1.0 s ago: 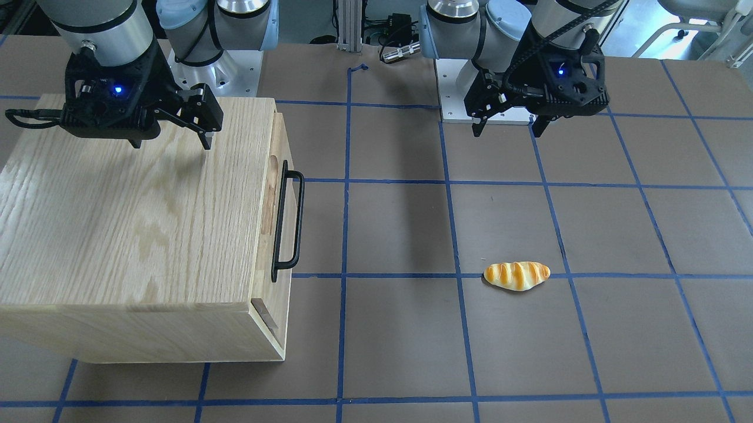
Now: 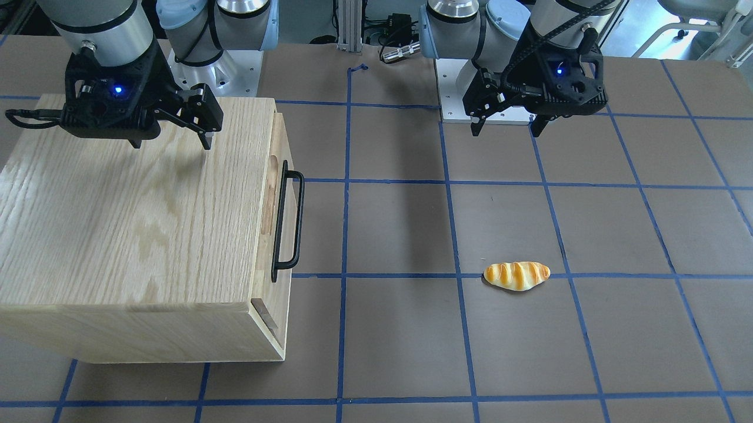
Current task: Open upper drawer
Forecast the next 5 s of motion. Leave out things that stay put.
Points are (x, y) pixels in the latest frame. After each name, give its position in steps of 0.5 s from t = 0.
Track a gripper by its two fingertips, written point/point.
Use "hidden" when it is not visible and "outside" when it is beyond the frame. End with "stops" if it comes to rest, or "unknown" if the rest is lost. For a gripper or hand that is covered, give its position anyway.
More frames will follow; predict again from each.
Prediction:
wooden upper drawer with black handle: (189, 220) (189, 220) (189, 220) (189, 220) (189, 220) (189, 220) (208, 220) (231, 220) (263, 220) (312, 220) (339, 220)
robot's left gripper: (530, 134)/(476, 134) (530, 136)/(475, 136) (515, 143)/(460, 143) (445, 186)/(388, 178) (376, 219)/(319, 205) (348, 235)/(295, 220) (339, 239)/(288, 223) (353, 241)/(303, 228) (409, 249)/(361, 240) (462, 239)/(416, 235) (501, 231)/(455, 230)

